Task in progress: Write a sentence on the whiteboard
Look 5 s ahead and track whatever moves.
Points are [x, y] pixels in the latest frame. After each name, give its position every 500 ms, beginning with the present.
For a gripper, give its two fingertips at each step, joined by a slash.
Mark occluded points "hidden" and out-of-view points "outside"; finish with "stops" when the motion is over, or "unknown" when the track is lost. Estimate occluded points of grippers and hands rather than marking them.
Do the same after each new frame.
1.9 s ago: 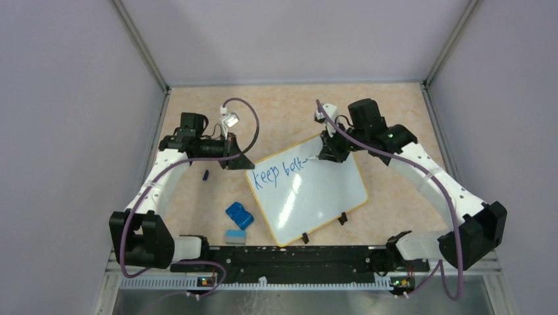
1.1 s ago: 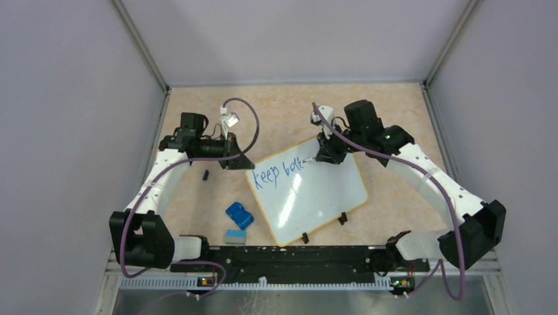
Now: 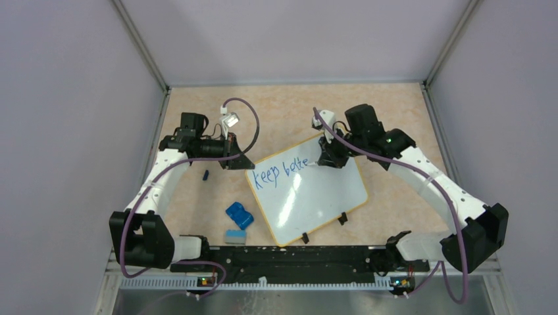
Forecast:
white marker pen: [320, 163] [322, 159] [323, 156] [323, 157] [325, 159] [324, 157] [325, 154] [327, 153] stops
robot's right gripper: [319, 161]/[319, 161] [322, 159]/[322, 158] [322, 153]/[322, 152] [323, 153]/[323, 153] [325, 158]/[325, 158] [324, 154]/[324, 153] [325, 152]/[325, 151] stops

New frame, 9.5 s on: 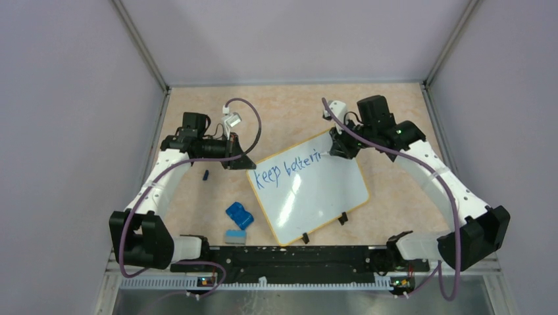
white marker pen: [332, 152] [335, 149] [337, 150] [340, 151] [342, 149] [341, 145] [340, 145] [340, 149] [342, 148] stops
robot's right gripper: [332, 151]/[332, 150] [334, 147]/[334, 147] [336, 148]/[336, 148] [338, 152]/[338, 151] [343, 147]/[343, 147] [342, 143]/[342, 143] [338, 144]/[339, 143] [339, 149]/[340, 148] [342, 148]/[342, 147] stops

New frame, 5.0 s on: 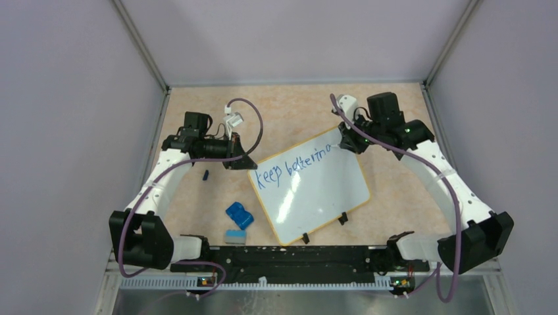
white marker pen: [343, 145] [338, 154] [334, 163] [325, 176] [308, 194] [302, 197] [300, 202] stops
robot's right gripper: [342, 144]/[342, 144] [343, 159]/[344, 158] [332, 161]/[333, 161] [323, 173]/[324, 172] [307, 192]/[307, 192] [301, 195]/[301, 195] [299, 200]/[299, 199] [301, 200]/[301, 199] [301, 198]/[301, 197] [298, 201]/[298, 201] [298, 202]/[298, 202]

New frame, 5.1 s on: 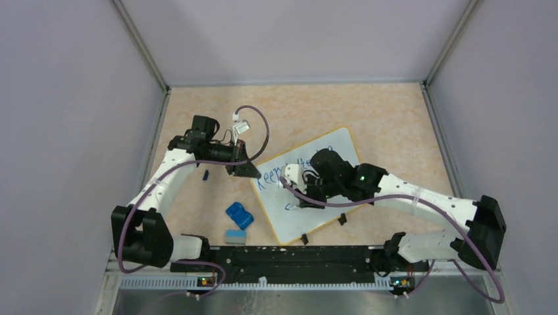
white marker pen: [300, 205] [303, 210] [305, 213] [302, 214] [302, 209] [307, 200] [310, 197] [313, 196] [308, 193] [309, 197] [313, 206]
robot's right gripper: [300, 203]/[300, 202] [306, 205]/[306, 204] [303, 212]/[303, 212] [300, 212]/[300, 211] [302, 206]/[302, 205] [306, 198]/[306, 198] [312, 195]/[312, 194] [313, 195]/[313, 195] [307, 191]/[308, 191] [308, 194]/[308, 194] [312, 206]/[312, 206]

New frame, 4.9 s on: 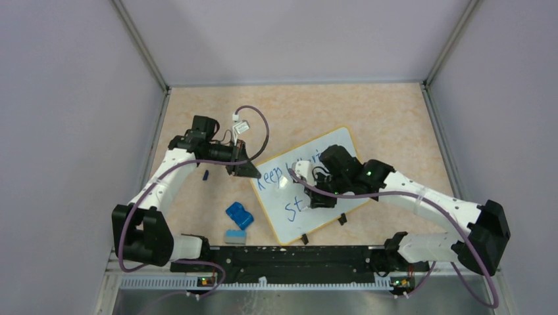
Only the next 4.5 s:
white marker pen: [312, 205] [314, 208] [317, 204] [319, 200] [317, 196] [317, 196] [321, 197] [323, 203] [322, 201] [322, 195]
robot's right gripper: [311, 204]/[311, 203] [314, 206]/[314, 206] [316, 202]/[316, 202] [320, 195]/[320, 195] [317, 193]/[317, 193] [317, 193]/[317, 192] [320, 195]/[320, 195] [322, 201]/[322, 200] [322, 201]/[322, 200] [321, 194]/[321, 193]

